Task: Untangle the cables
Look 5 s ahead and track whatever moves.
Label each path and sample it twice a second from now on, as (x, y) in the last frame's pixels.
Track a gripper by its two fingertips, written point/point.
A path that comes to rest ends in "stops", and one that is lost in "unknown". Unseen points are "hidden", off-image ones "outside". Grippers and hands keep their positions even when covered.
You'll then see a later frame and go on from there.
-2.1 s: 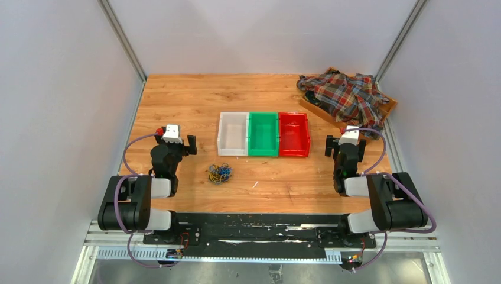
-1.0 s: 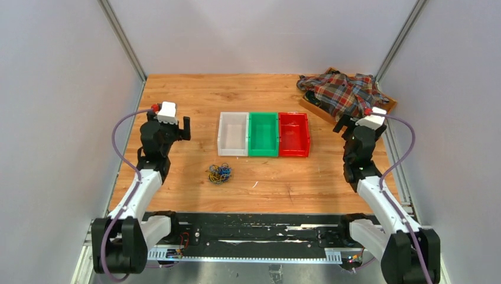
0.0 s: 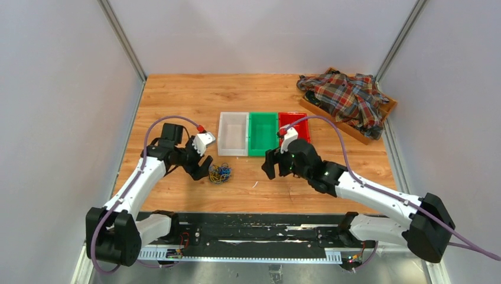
tangled cable bundle: (219, 173) (219, 173) (220, 173) (210, 168) (208, 168) (212, 172) (209, 175) (218, 180) (227, 187) stops
blue cable: (223, 171) (223, 171) (223, 171) (212, 167) (209, 168) (213, 173) (209, 175) (219, 181) (227, 189) stops
dark blue cable: (222, 173) (222, 173) (222, 173) (212, 168) (209, 168) (213, 173) (209, 175) (219, 181) (228, 189) stops
brown cable: (218, 173) (218, 173) (218, 172) (209, 165) (208, 165) (210, 168) (207, 169) (213, 169) (218, 161) (218, 154) (224, 160)
robot's left gripper: (199, 161)/(209, 174) (204, 165)/(209, 174) (208, 169)/(208, 169) (206, 160)/(206, 160) (205, 157)/(205, 157) (206, 159)/(206, 159) (206, 155)/(207, 155) (207, 152)/(207, 152) (200, 129)/(200, 129) (193, 113)/(193, 113) (188, 106)/(188, 106)
robot's right gripper: (262, 167)/(279, 159) (267, 186)/(281, 175) (265, 177)/(278, 168) (243, 173)/(260, 159) (213, 164)/(230, 148) (207, 161)/(224, 146) (201, 160)/(217, 146) (206, 168)/(221, 156) (226, 178)/(240, 167) (235, 177)/(249, 169) (240, 178)/(257, 170)

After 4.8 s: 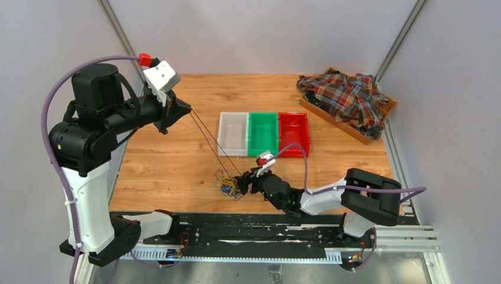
tangled cable bundle: (228, 185) (232, 189) (236, 193) (238, 194) (239, 195) (239, 195) (239, 195) (239, 195) (239, 195) (239, 195) (238, 187)
blue cable: (227, 187) (231, 191) (234, 195) (235, 196) (235, 196) (235, 196) (235, 196) (235, 196) (235, 196) (237, 196) (238, 185)
dark blue cable: (229, 187) (232, 191) (236, 195) (238, 196) (238, 196) (238, 196) (238, 196) (238, 196) (238, 196) (239, 196) (238, 186)
brown cable: (218, 152) (230, 168) (241, 185) (244, 189) (246, 191) (246, 191) (246, 191) (246, 191) (246, 191) (245, 190) (245, 182)
robot's left gripper: (190, 107)/(190, 107) (183, 97)/(183, 97) (172, 82)/(172, 82) (206, 149)/(212, 158) (224, 180)/(226, 189) (235, 182)/(235, 187) (237, 175)/(237, 175) (233, 176)/(234, 190) (243, 177)/(240, 186) (242, 183)/(241, 184) (237, 170)/(237, 170)
robot's right gripper: (236, 177)/(250, 170) (241, 176)/(258, 167) (255, 191)/(271, 181) (254, 177)/(263, 171) (268, 178)/(284, 170) (276, 192)/(290, 183) (262, 185)/(277, 175) (261, 180)/(278, 171) (274, 183)/(290, 176) (275, 183)/(290, 176) (268, 181)/(285, 173)

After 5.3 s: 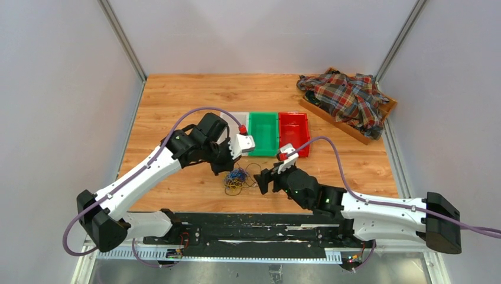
tangled cable bundle: (236, 180) (233, 189) (233, 186) (228, 196) (219, 179) (224, 158) (225, 183) (231, 181) (243, 182) (249, 186) (251, 186)
blue cable: (236, 175) (233, 184) (232, 179) (228, 173) (222, 139) (225, 133) (224, 137) (218, 125) (198, 101) (167, 72) (190, 131)
dark blue cable: (236, 177) (233, 186) (233, 184) (230, 192) (222, 176) (226, 156) (227, 179) (232, 178) (243, 177) (251, 177) (253, 177)
brown cable: (246, 175) (238, 182) (235, 184) (230, 196) (219, 183) (223, 161) (225, 186) (230, 183) (240, 184) (245, 184) (247, 184)
robot's left gripper: (233, 169)/(233, 169) (231, 168)/(231, 168) (232, 166)/(232, 166) (230, 150)/(230, 150) (218, 102)/(218, 102) (222, 109)/(222, 109) (222, 106)/(222, 106) (208, 92)/(208, 92) (169, 40)/(169, 40) (132, 17)/(132, 17) (191, 69)/(191, 69)
robot's right gripper: (254, 175)/(273, 164) (234, 171)/(252, 158) (225, 165)/(244, 153) (220, 167)/(238, 155) (236, 178)/(252, 168) (226, 155)/(245, 140) (212, 154)/(224, 143) (221, 173)/(229, 166) (235, 185)/(244, 177) (242, 186)/(250, 179) (244, 181)/(256, 171)

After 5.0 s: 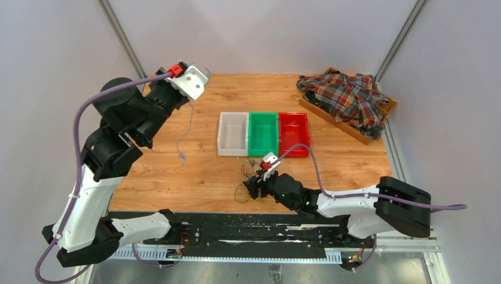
blue cable: (186, 131) (227, 129) (237, 114) (236, 120) (233, 133) (233, 139) (235, 140) (235, 138) (235, 137) hidden hidden
robot's left gripper: (187, 65)/(187, 65) (218, 84)/(218, 84) (230, 70)/(230, 70) (223, 54)/(223, 54) (230, 85)/(230, 85) (235, 119)/(235, 119) (238, 129)/(238, 129) (232, 118)/(241, 134) (230, 117)/(240, 138) (248, 154)/(251, 175) (251, 166)/(254, 181)
robot's right gripper: (243, 181)/(256, 171) (262, 162)/(277, 155) (271, 163)/(286, 158) (272, 164)/(286, 160) (275, 165)/(289, 161) (277, 166)/(292, 162) (280, 168)/(294, 164) (280, 165)/(294, 162) (281, 166)/(296, 162) (281, 175)/(295, 170) (284, 182)/(296, 177)

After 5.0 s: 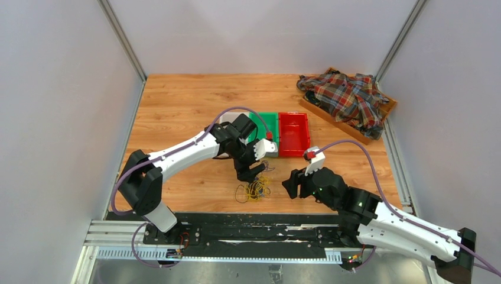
tangled cable bundle: (254, 186) (254, 186) (252, 177) (248, 178) (245, 180) (242, 182) (240, 179) (239, 175) (256, 187) stops
dark blue cable: (256, 177) (256, 177) (251, 170) (245, 172) (242, 175) (239, 176) (237, 174) (237, 169) (240, 151) (216, 104) (192, 63)
brown cable: (249, 184) (249, 184) (248, 178) (244, 180) (241, 181) (239, 183) (237, 180) (238, 174) (255, 181) stops
robot's left gripper: (251, 166)/(253, 182) (253, 175)/(254, 178) (253, 165)/(253, 165) (246, 162)/(246, 162) (242, 164)/(242, 164) (240, 165)/(240, 165) (236, 165)/(236, 165) (238, 163)/(238, 163) (230, 132)/(230, 132) (204, 79)/(204, 79) (192, 75)/(192, 75)
robot's right gripper: (283, 182)/(296, 176) (285, 182)/(297, 177) (275, 176)/(290, 168) (252, 162)/(268, 149) (247, 163)/(262, 150) (243, 167)/(257, 154) (234, 164)/(248, 151) (224, 164)/(237, 153) (239, 176)/(252, 167) (246, 183)/(260, 175) (245, 178)/(261, 169)

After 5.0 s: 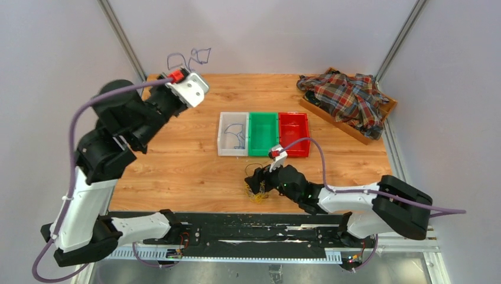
tangled cable bundle: (258, 188) (259, 188) (259, 188) (259, 188) (259, 188) (259, 188) (259, 188) (260, 188) (260, 189) (251, 192) (240, 189)
dark blue cable: (190, 60) (238, 133) (236, 134) (237, 137) (237, 137) (236, 137) stops
brown cable: (257, 177) (258, 178) (258, 178) (258, 178) (259, 178) (259, 178) (261, 178) (261, 178) (262, 177) (252, 175) (242, 168)
robot's left gripper: (192, 73)/(192, 73) (221, 109)/(221, 109) (227, 110)/(227, 110) (236, 119)/(236, 119) (240, 125)/(240, 125) (234, 132)/(234, 132) (228, 112)/(241, 130) (235, 134)/(244, 155) (237, 146)/(243, 169) (239, 148)/(247, 173) (237, 146)/(247, 169)
robot's right gripper: (245, 178)/(261, 170) (256, 168)/(274, 159) (262, 167)/(280, 159) (263, 171)/(280, 164) (269, 174)/(286, 168) (270, 176)/(286, 171) (274, 176)/(288, 171) (275, 159)/(282, 157) (268, 152)/(268, 152) (243, 144)/(243, 144) (226, 134)/(227, 134)

